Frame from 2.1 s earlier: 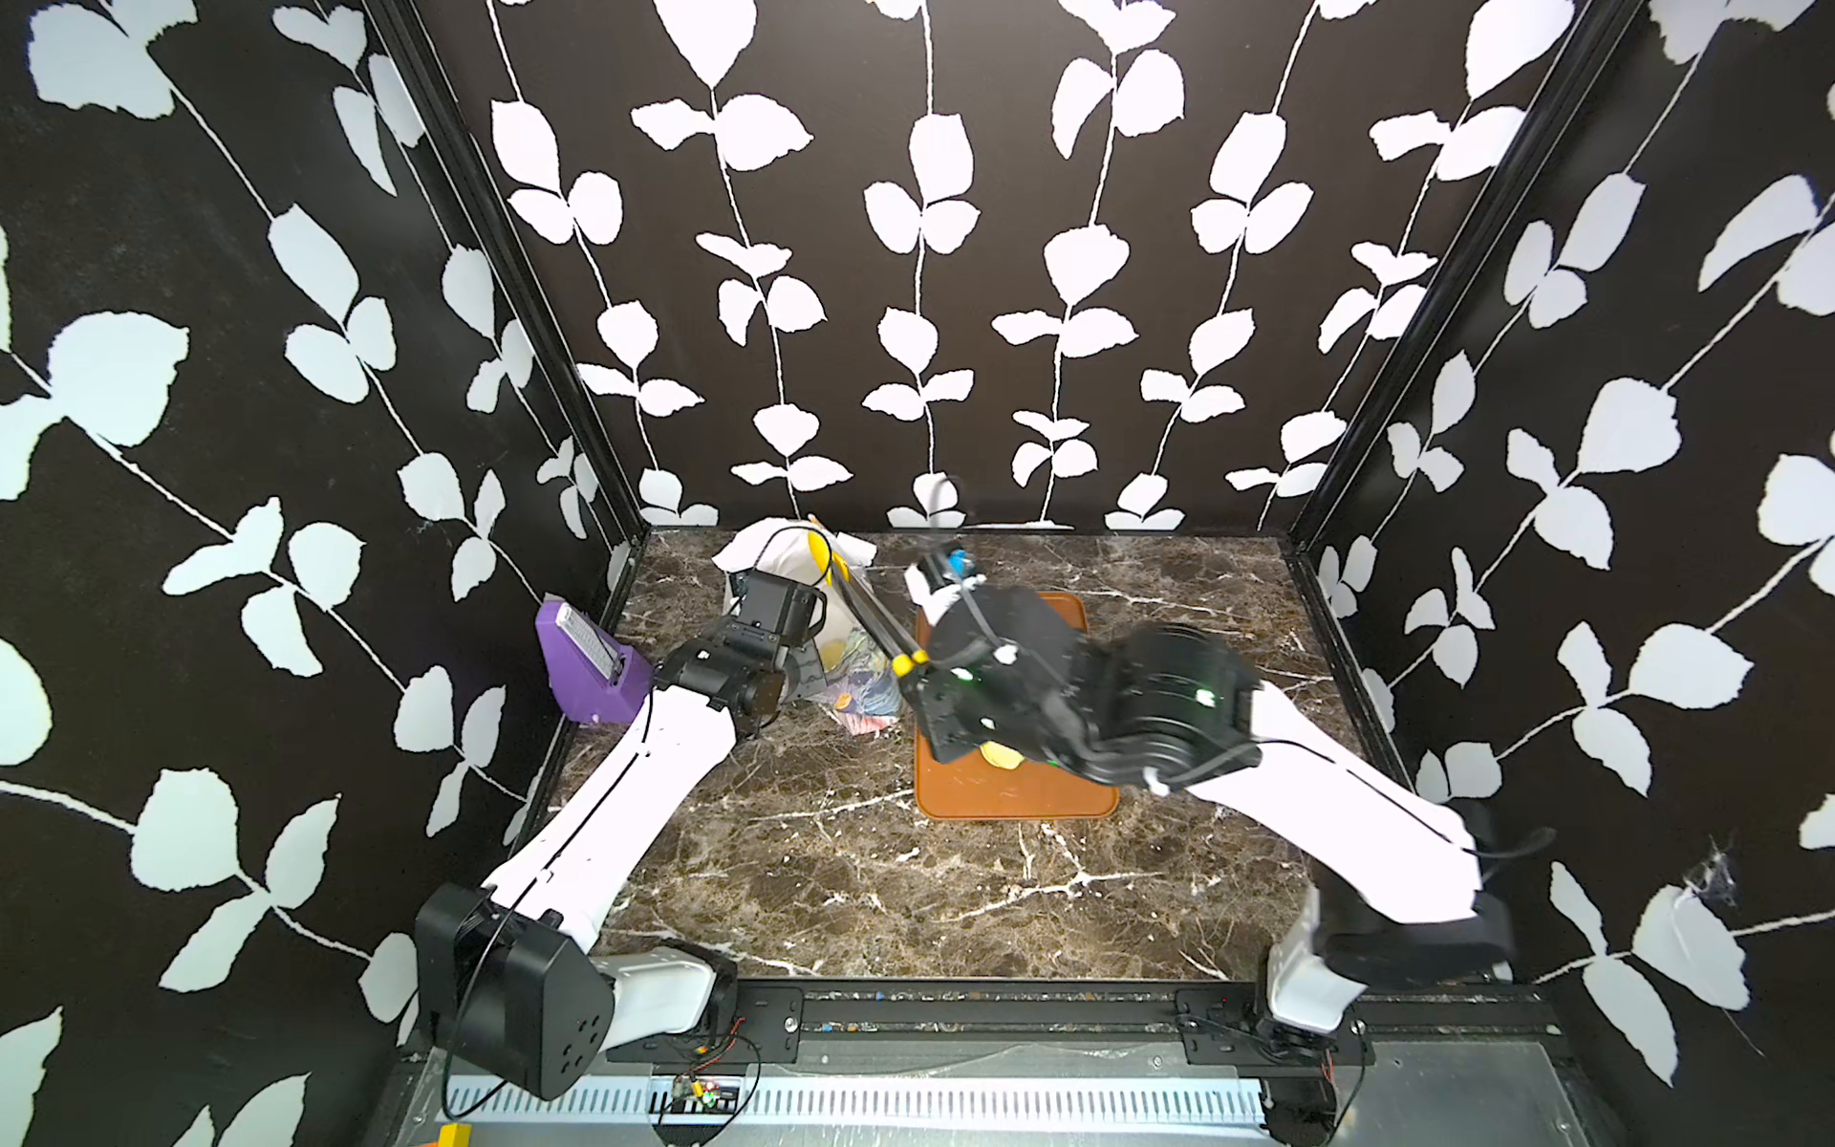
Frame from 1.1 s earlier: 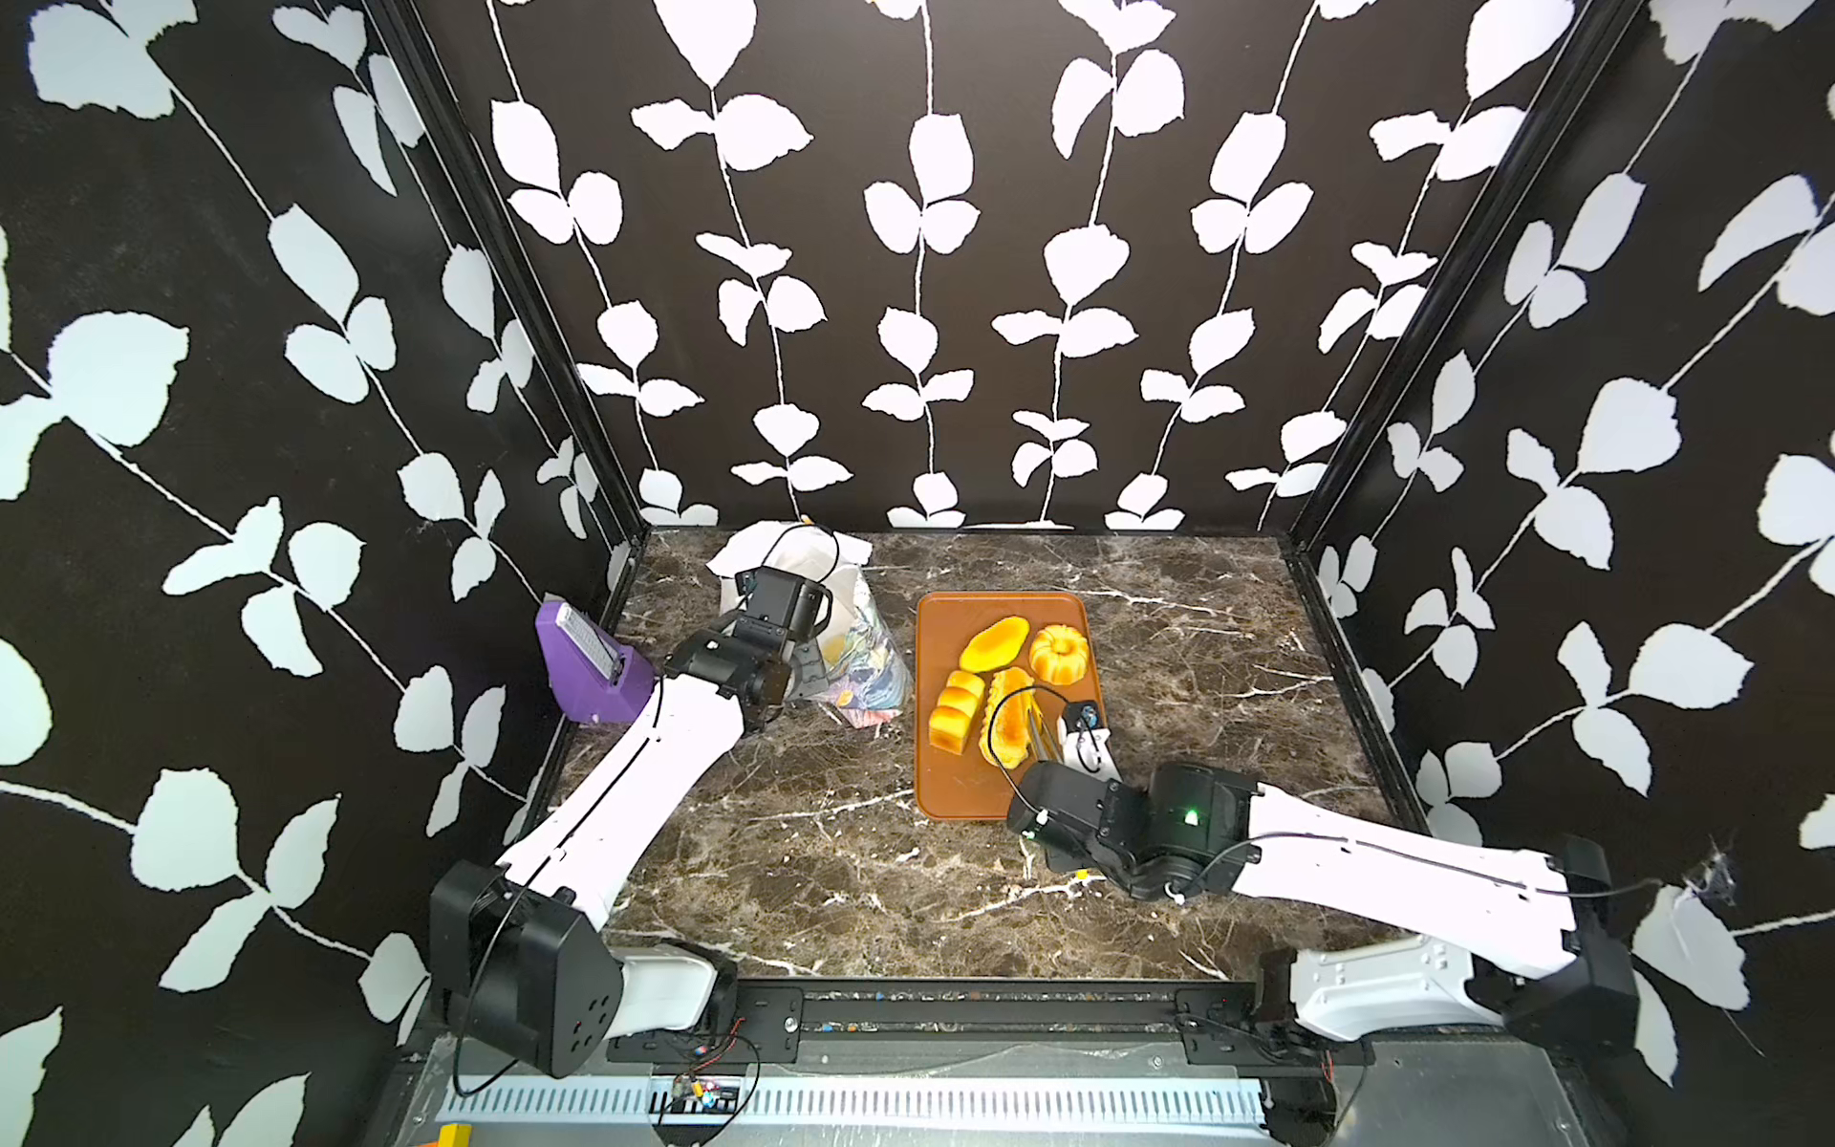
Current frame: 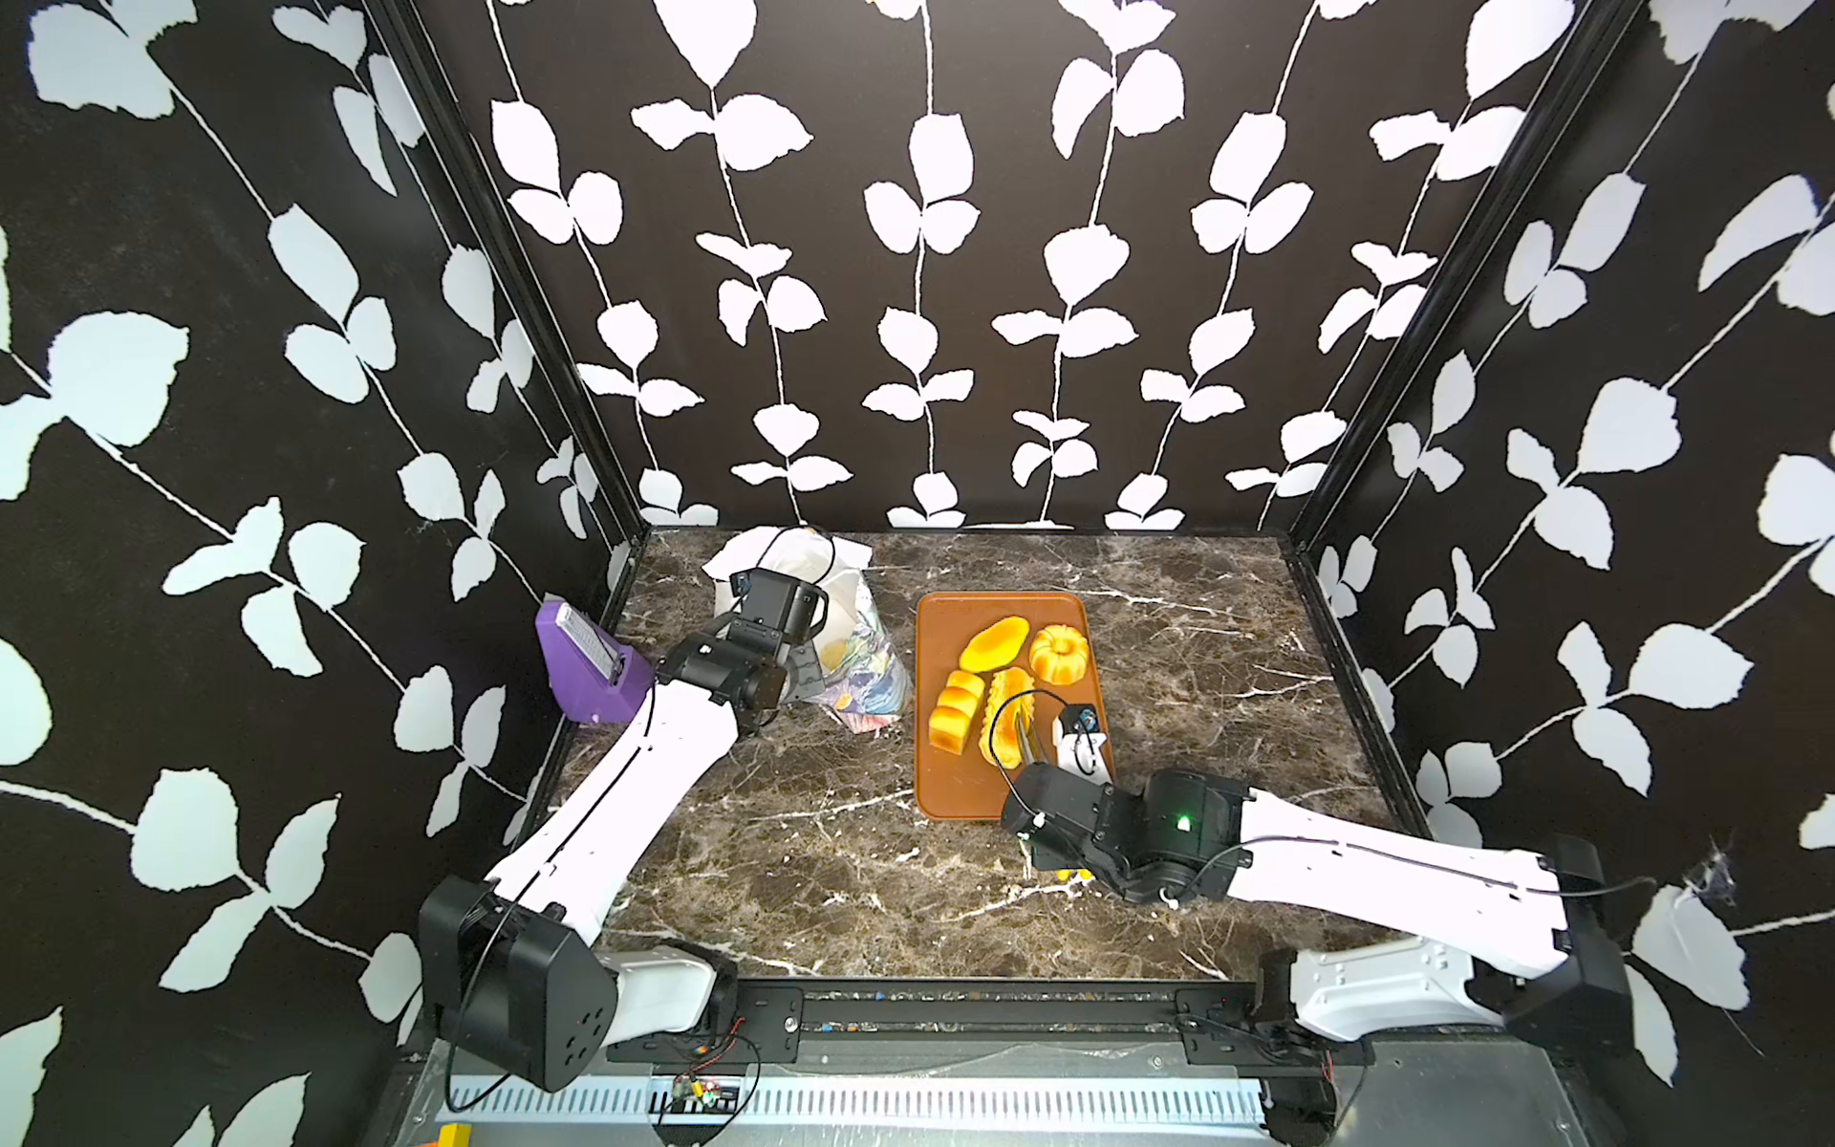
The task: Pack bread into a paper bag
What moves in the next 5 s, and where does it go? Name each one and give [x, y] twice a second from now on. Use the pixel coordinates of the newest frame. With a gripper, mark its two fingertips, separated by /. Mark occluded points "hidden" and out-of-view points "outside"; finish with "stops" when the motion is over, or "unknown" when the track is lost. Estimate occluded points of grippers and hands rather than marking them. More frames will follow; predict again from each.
yellow-tipped tongs: [1044, 791] [1041, 791] [1034, 788] [1027, 786] [1029, 788] [1044, 769] [1018, 727] [969, 709] [926, 721] [886, 712] [856, 674]
long ridged bread: [1006, 720] [1007, 719] [1008, 718] [1009, 717] [1012, 717] [1018, 693] [981, 640] [926, 614] [876, 621] [835, 615] [813, 593]
robot's right gripper: [1039, 814]/[1068, 813] [1040, 817]/[1075, 816] [1034, 818]/[1080, 817] [1023, 824]/[1063, 823] [1027, 822]/[1059, 821] [1043, 812]/[1075, 809] [1042, 769]/[1077, 764] [954, 756]/[989, 740] [935, 789]/[970, 769] [908, 754]/[942, 735] [880, 712]/[913, 695]

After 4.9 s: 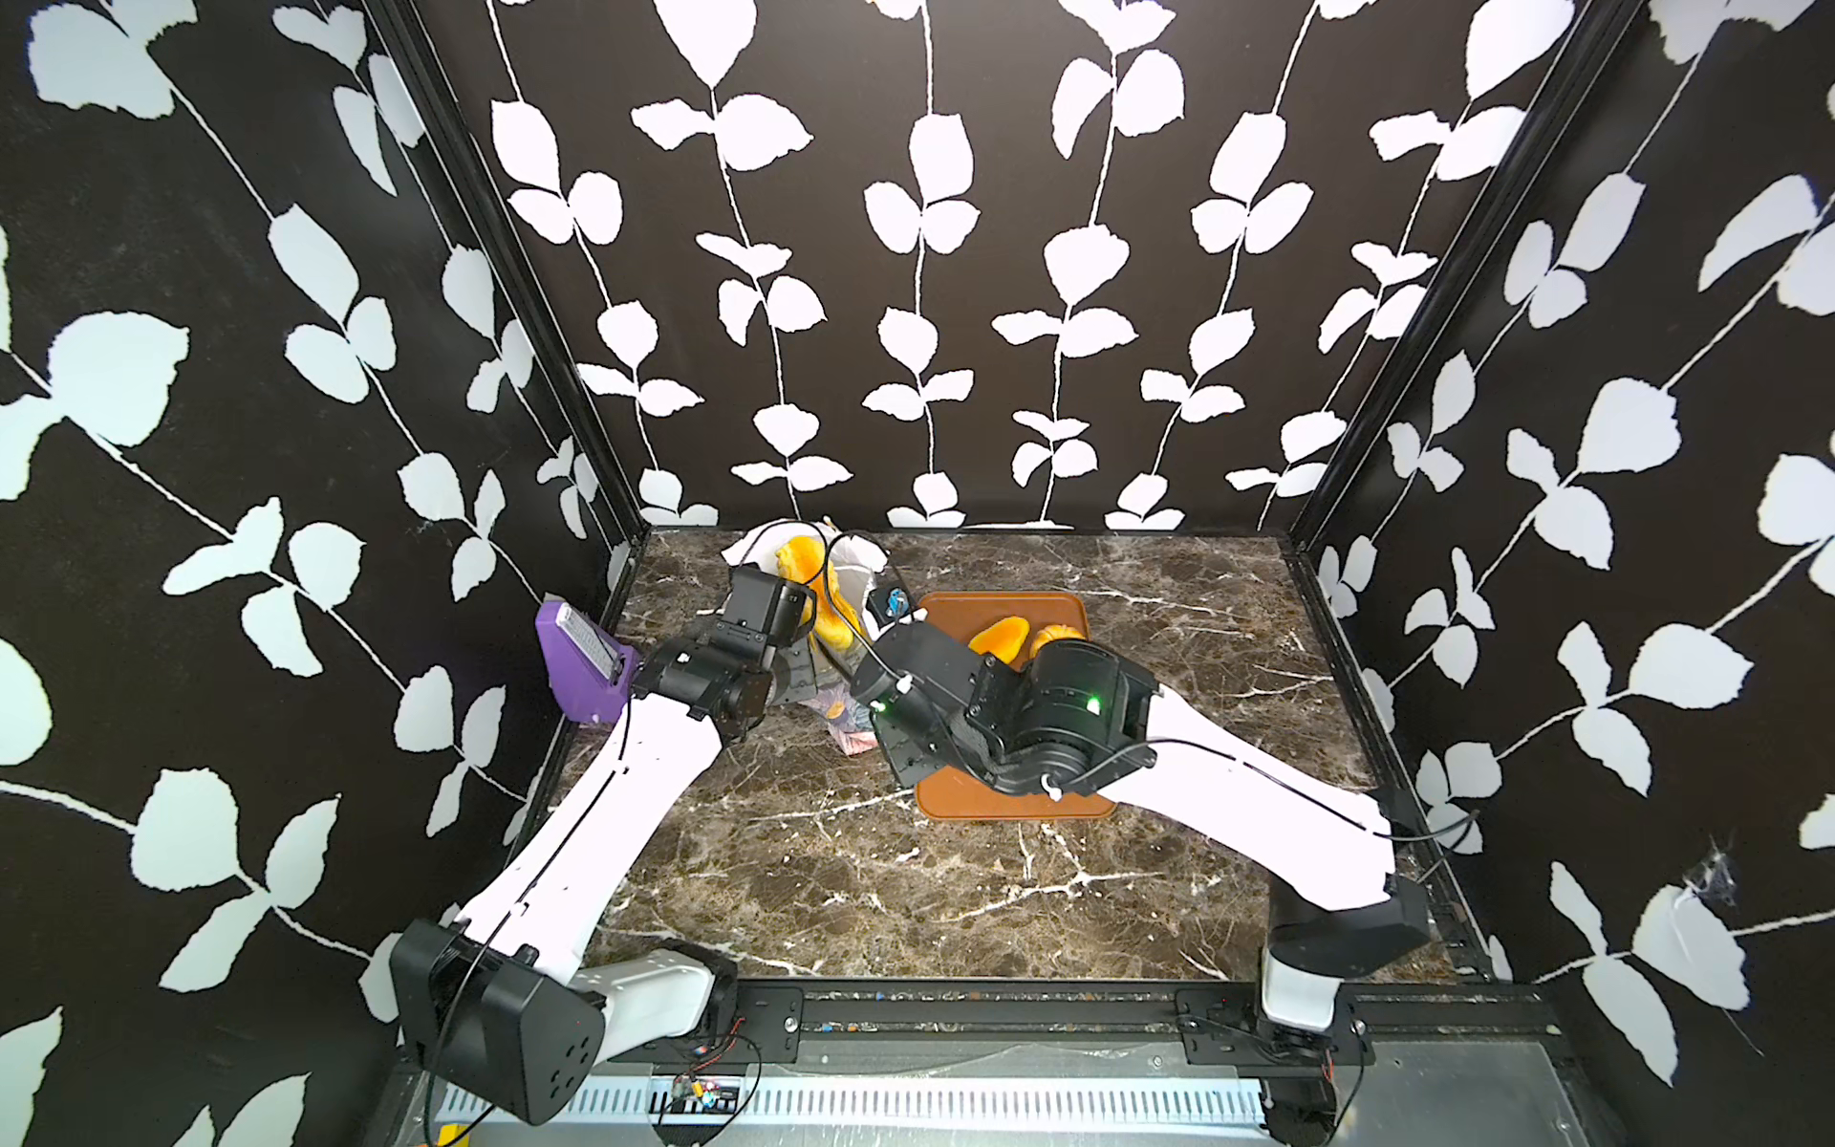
yellow-tipped tongs: [857, 674] [849, 674] [849, 678] [849, 681] [849, 682] [853, 682] [861, 672] [932, 668] [1078, 677] [1178, 743] [1173, 800]
long ridged bread: [814, 591] [809, 602] [815, 614] [819, 623] [823, 631] [828, 635] [833, 637] [839, 637] stops
robot's right gripper: [884, 715]/[917, 698] [874, 714]/[906, 698] [876, 717]/[907, 702] [871, 723]/[909, 704] [869, 720]/[911, 701] [876, 715]/[902, 703] [873, 701]/[899, 689] [946, 676]/[974, 665] [1097, 718]/[1126, 710] [1170, 761]/[1200, 765] [1160, 817]/[1186, 826]

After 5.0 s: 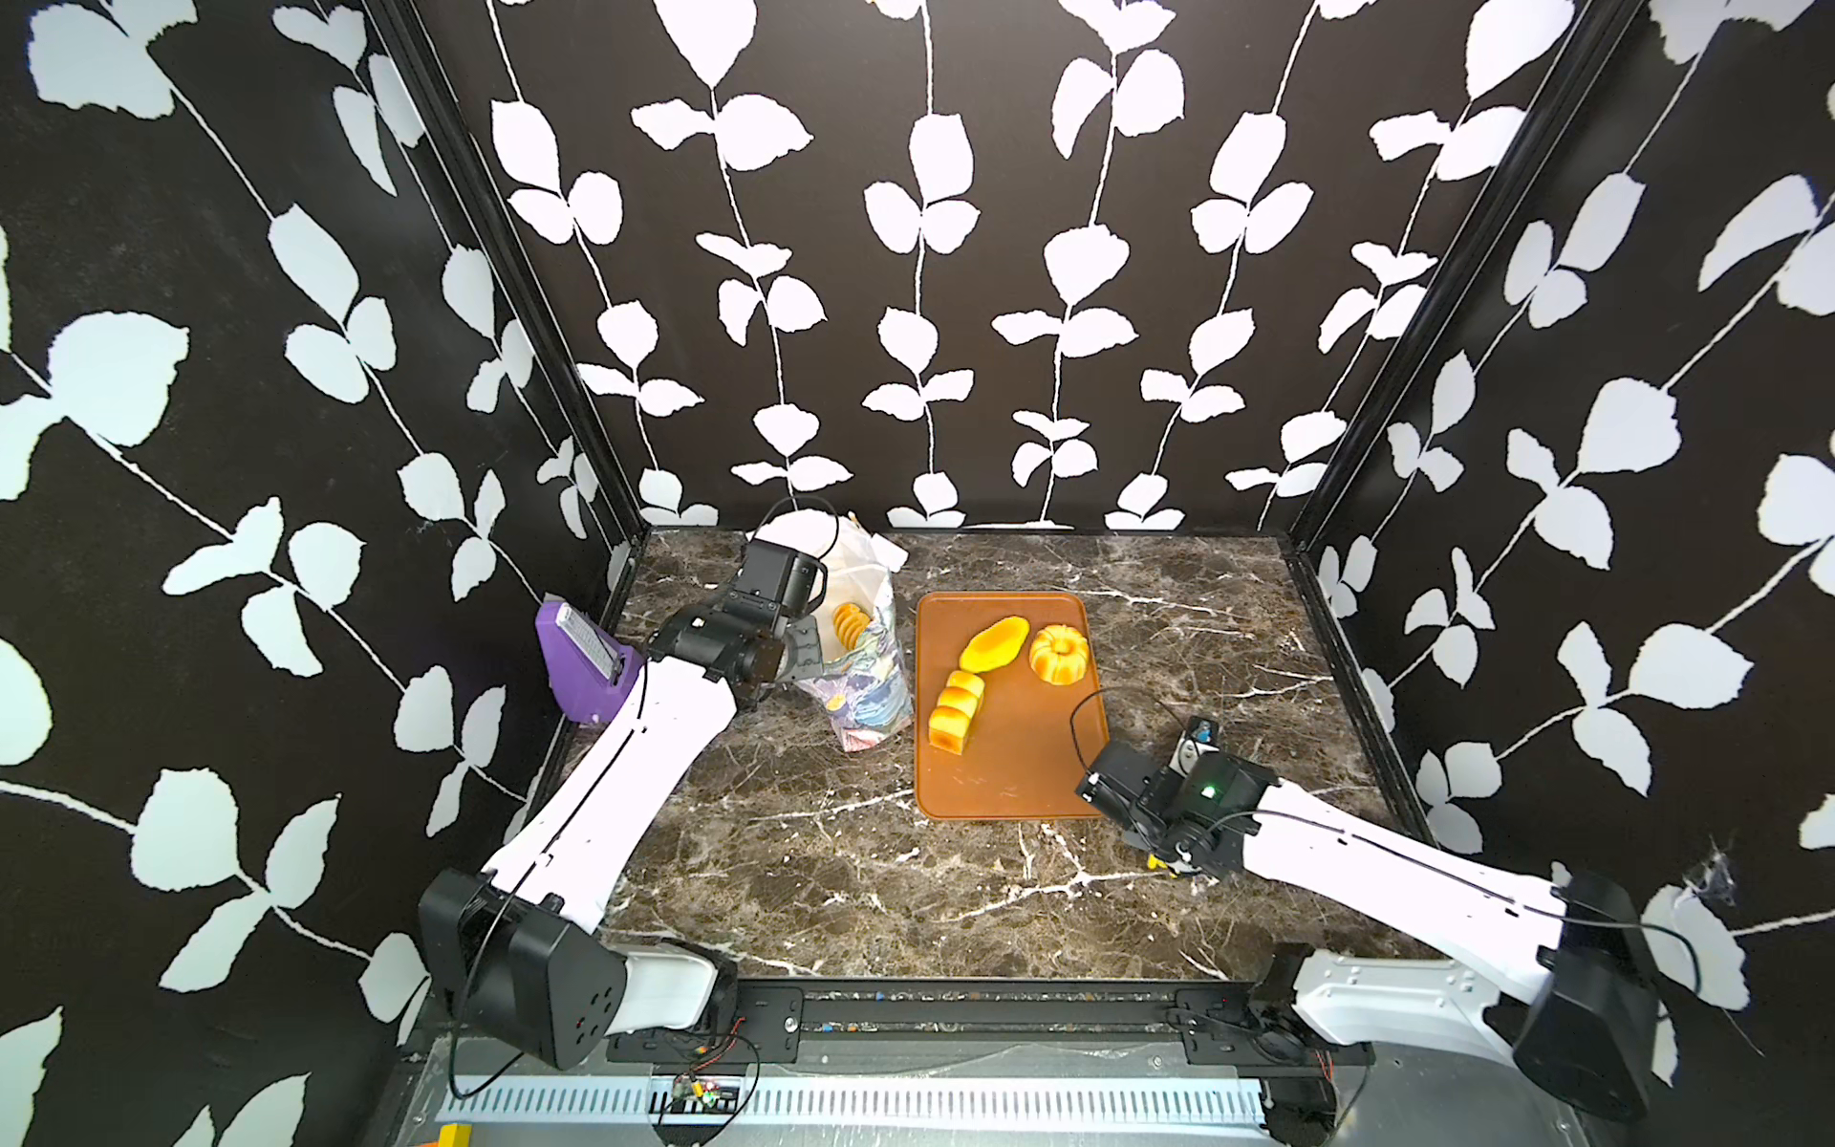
yellow-tipped tongs: [1173, 800] [1165, 804] [1169, 808] [1170, 809] [1169, 809] [1165, 808] [1154, 805] [1146, 802] [1120, 801] [1069, 810] [1041, 826]
robot's right gripper: [1160, 817]/[1186, 826] [1138, 843]/[1159, 857] [1140, 849]/[1162, 861] [1138, 853]/[1160, 863] [1140, 854]/[1162, 863] [1133, 850]/[1165, 864] [1106, 840]/[1146, 859] [1112, 844]/[1133, 855] [1117, 835]/[1143, 841] [1069, 878]/[1095, 874] [1039, 890]/[1064, 884]

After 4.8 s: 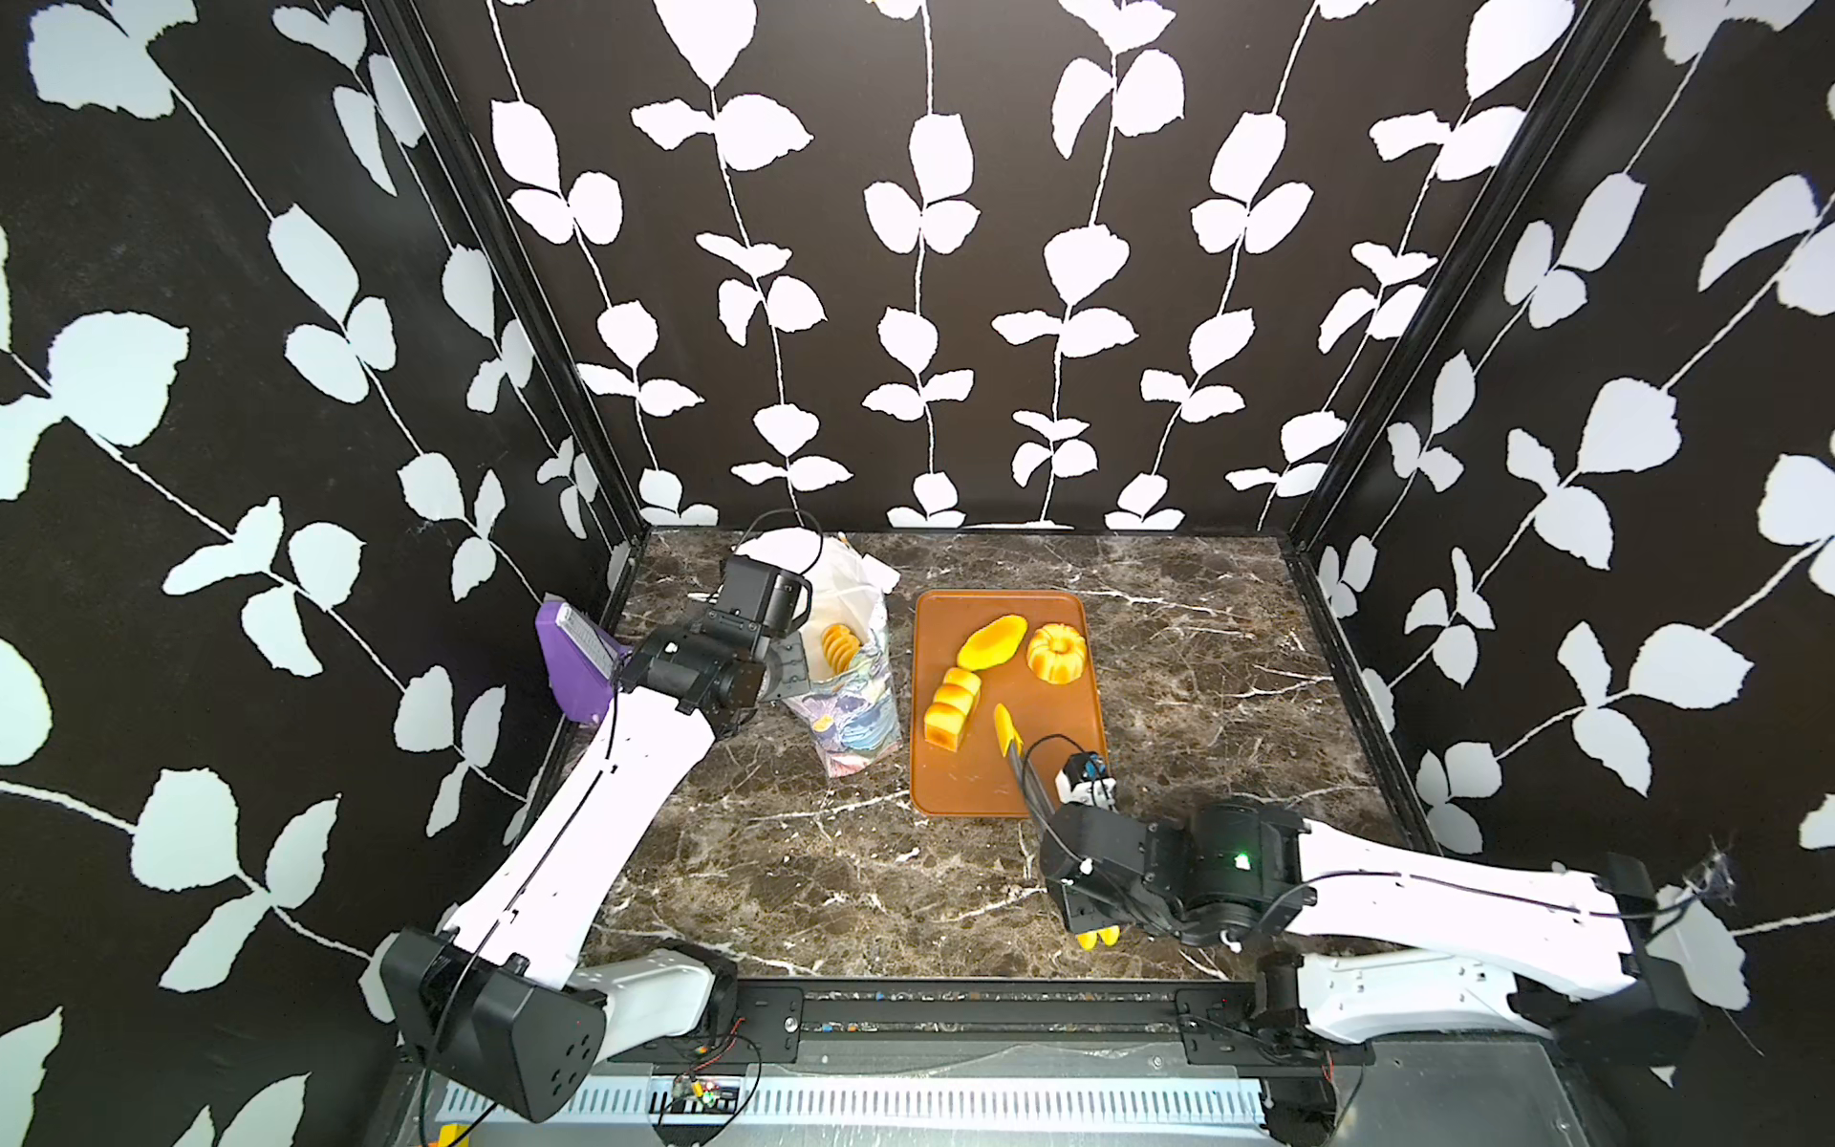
yellow-tipped tongs: [1049, 823] [1024, 832] [1009, 838] [990, 834] [979, 825] [973, 809] [972, 794] [984, 783] [992, 768] [1006, 737] [942, 709]
segmented bread loaf: [949, 708] [949, 708] [949, 708] [949, 708] [949, 708] [949, 708] [949, 704] [961, 706] [966, 703] [966, 651] [880, 608]
robot's right gripper: [1053, 885]/[1078, 880] [1024, 883]/[1056, 877] [1010, 882]/[1046, 875] [991, 879]/[1032, 871] [970, 869]/[1011, 862] [963, 850]/[1002, 845] [967, 834]/[995, 831] [985, 824]/[1014, 822] [995, 812]/[1024, 807] [1018, 778]/[1049, 771] [962, 746]/[995, 732]

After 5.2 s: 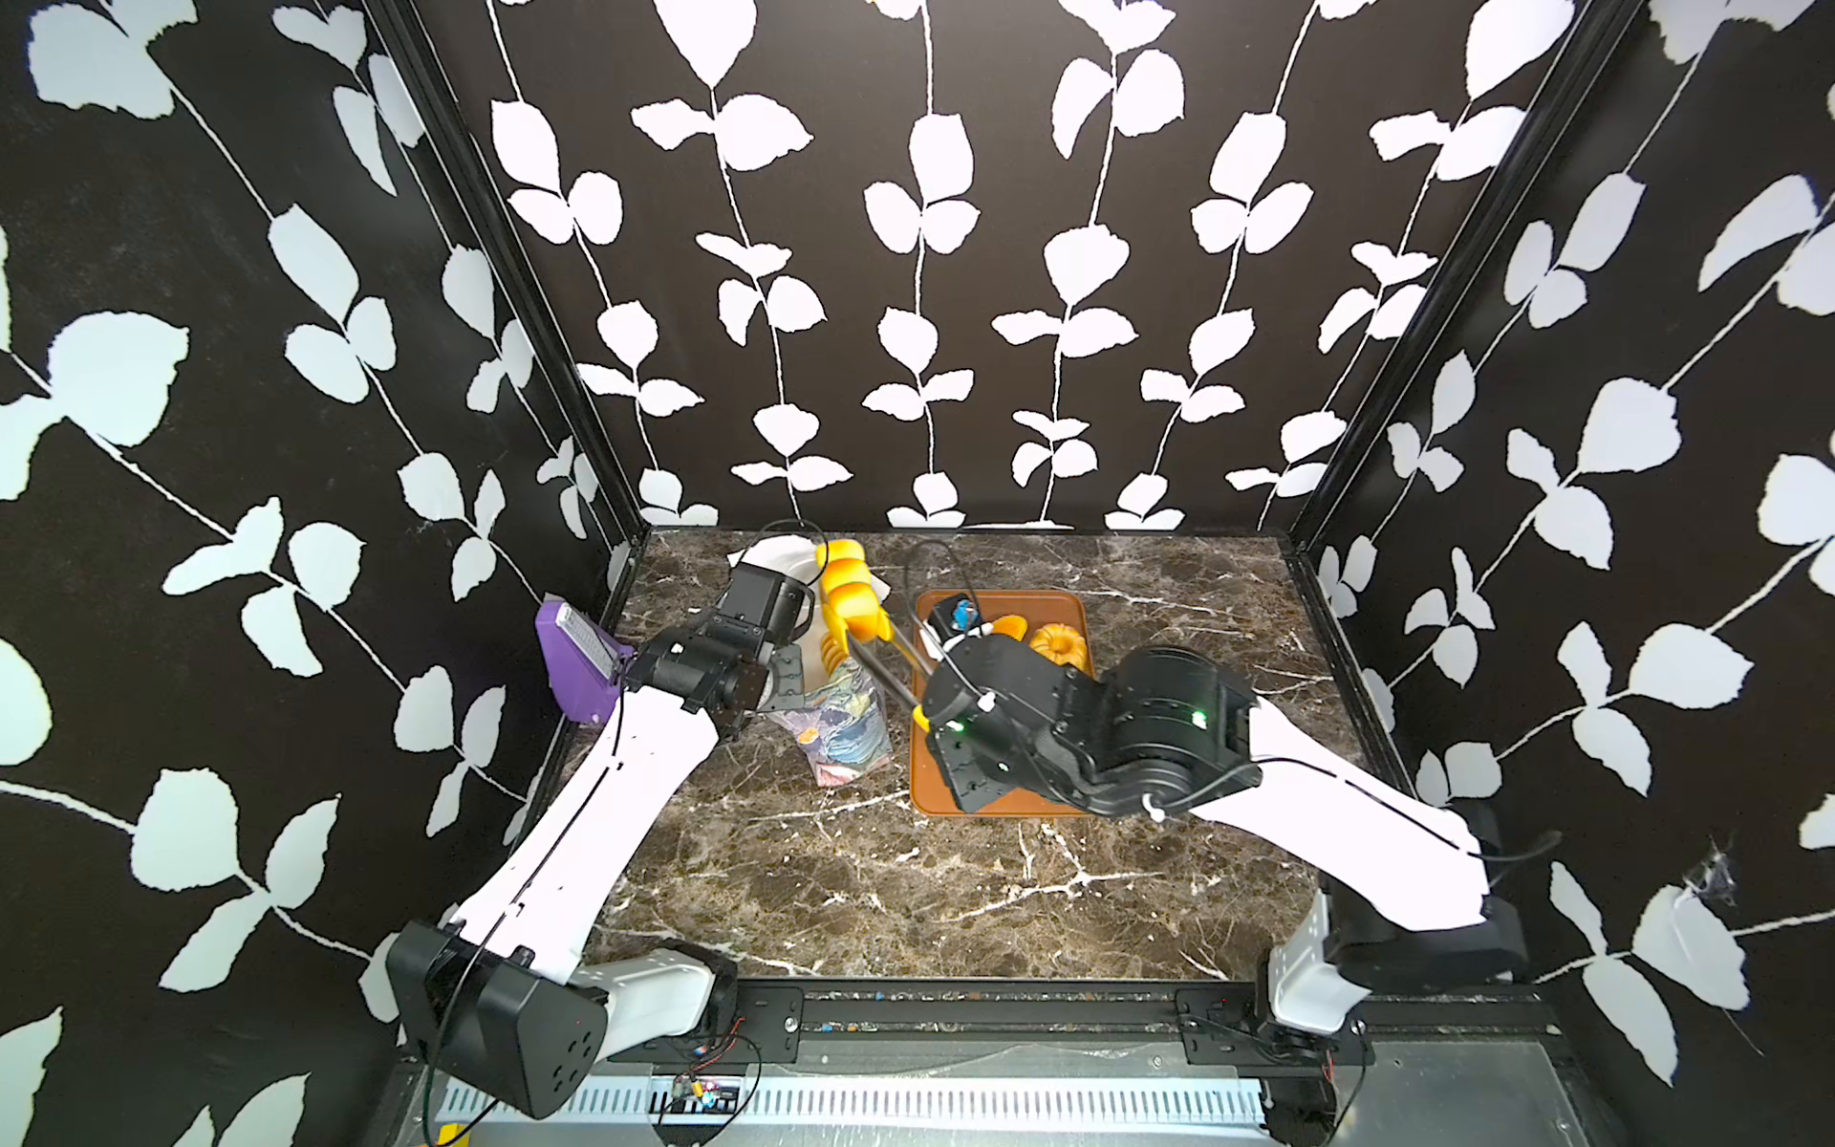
yellow-tipped tongs: [920, 700] [877, 714] [866, 720] [866, 720] [867, 720] [869, 719] [882, 708] [967, 697] [1075, 743] [1073, 778] [1072, 775]
segmented bread loaf: [852, 594] [817, 622] [820, 642] [820, 642] [821, 652] [822, 663] [820, 670] stops
robot's right gripper: [932, 744]/[965, 728] [897, 758]/[928, 740] [886, 768]/[916, 752] [886, 765]/[915, 750] [876, 766]/[915, 747] [881, 762]/[907, 749] [892, 751]/[918, 739] [994, 755]/[1019, 744] [1091, 793]/[1118, 787] [1073, 817]/[1100, 816] [1061, 809]/[1087, 809]

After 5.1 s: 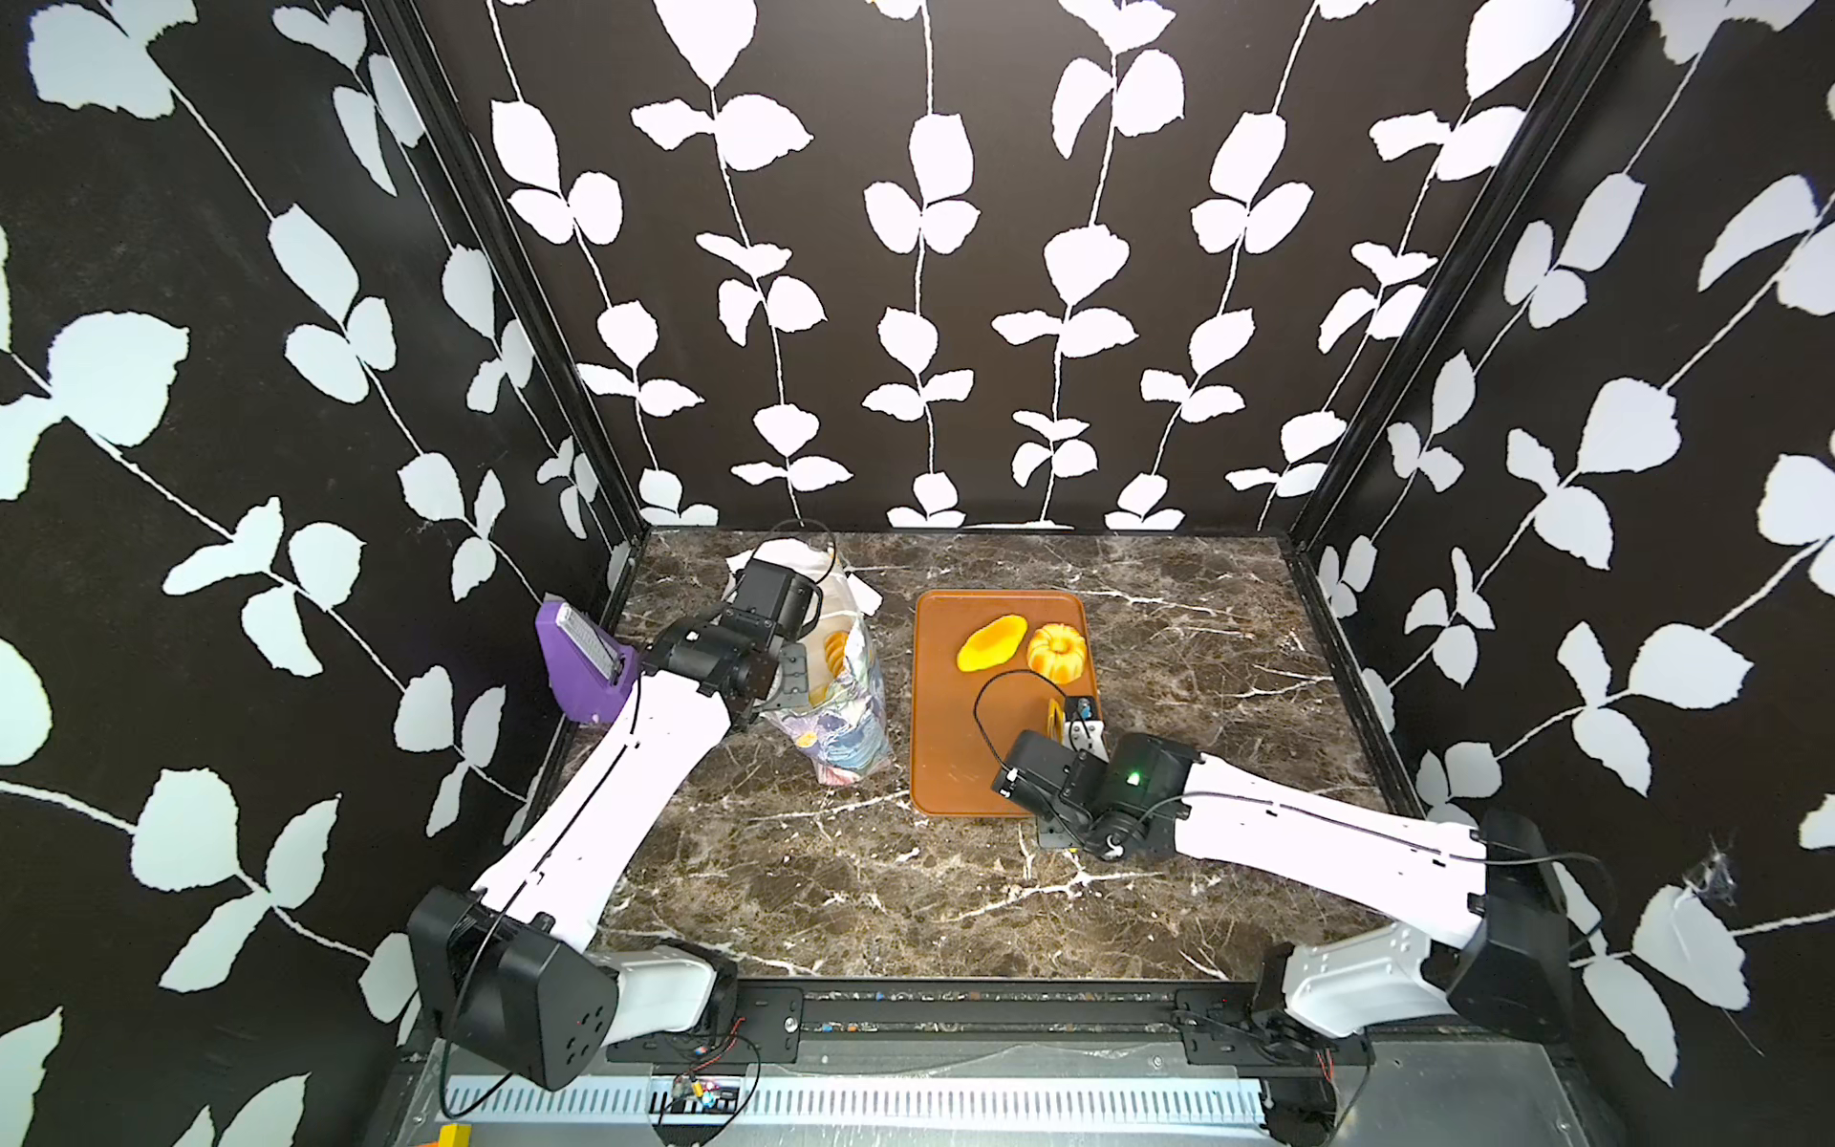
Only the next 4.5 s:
yellow-tipped tongs: [1072, 774] [1072, 771] [1071, 766] [1066, 748] [1060, 719] [1054, 705] [1059, 708] [1071, 725] [1075, 736] [1078, 740]
robot's right gripper: [1062, 808]/[1088, 808] [1056, 803]/[1092, 803] [1055, 801]/[1095, 801] [1055, 790]/[1094, 789] [1051, 764]/[1089, 763] [1051, 748]/[1079, 746] [1057, 747]/[1085, 747] [1063, 767]/[1092, 767] stops

